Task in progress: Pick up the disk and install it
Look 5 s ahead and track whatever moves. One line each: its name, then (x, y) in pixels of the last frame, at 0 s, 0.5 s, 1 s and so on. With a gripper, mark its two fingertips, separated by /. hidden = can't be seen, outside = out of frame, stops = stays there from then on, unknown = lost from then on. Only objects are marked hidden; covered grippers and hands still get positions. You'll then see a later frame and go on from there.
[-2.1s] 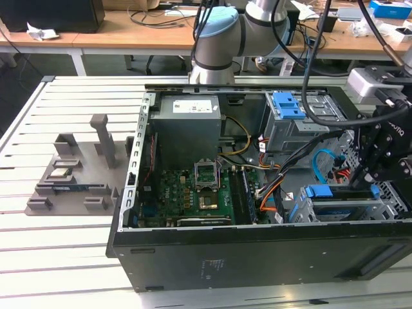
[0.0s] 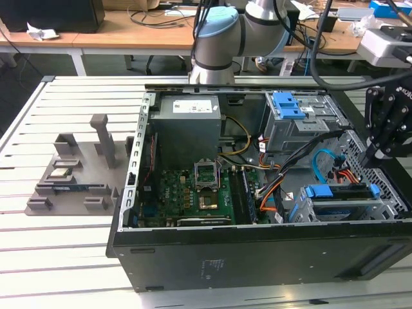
gripper: (366, 165)/(367, 165) (368, 162)/(368, 162) (368, 162)/(369, 162) (368, 162)/(369, 162) (365, 158)/(372, 167) (355, 154)/(364, 167) (343, 154)/(352, 166) (338, 154)/(347, 166) (336, 155)/(345, 168) (336, 156)/(345, 167) (339, 160)/(342, 163)

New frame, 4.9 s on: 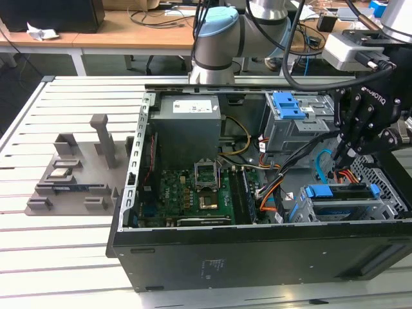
blue SATA cable: (327, 165) (327, 165) (328, 167) (329, 169) (330, 170) (331, 170) stops
gripper: (338, 159)/(343, 165) (340, 162)/(342, 165) (342, 168)/(344, 171) (342, 172)/(344, 175) (344, 176)/(346, 179) (345, 178)/(347, 181) (346, 179)/(348, 182) (345, 181)/(347, 184) (344, 182)/(347, 185) (343, 183)/(346, 186) (344, 179)/(349, 185)

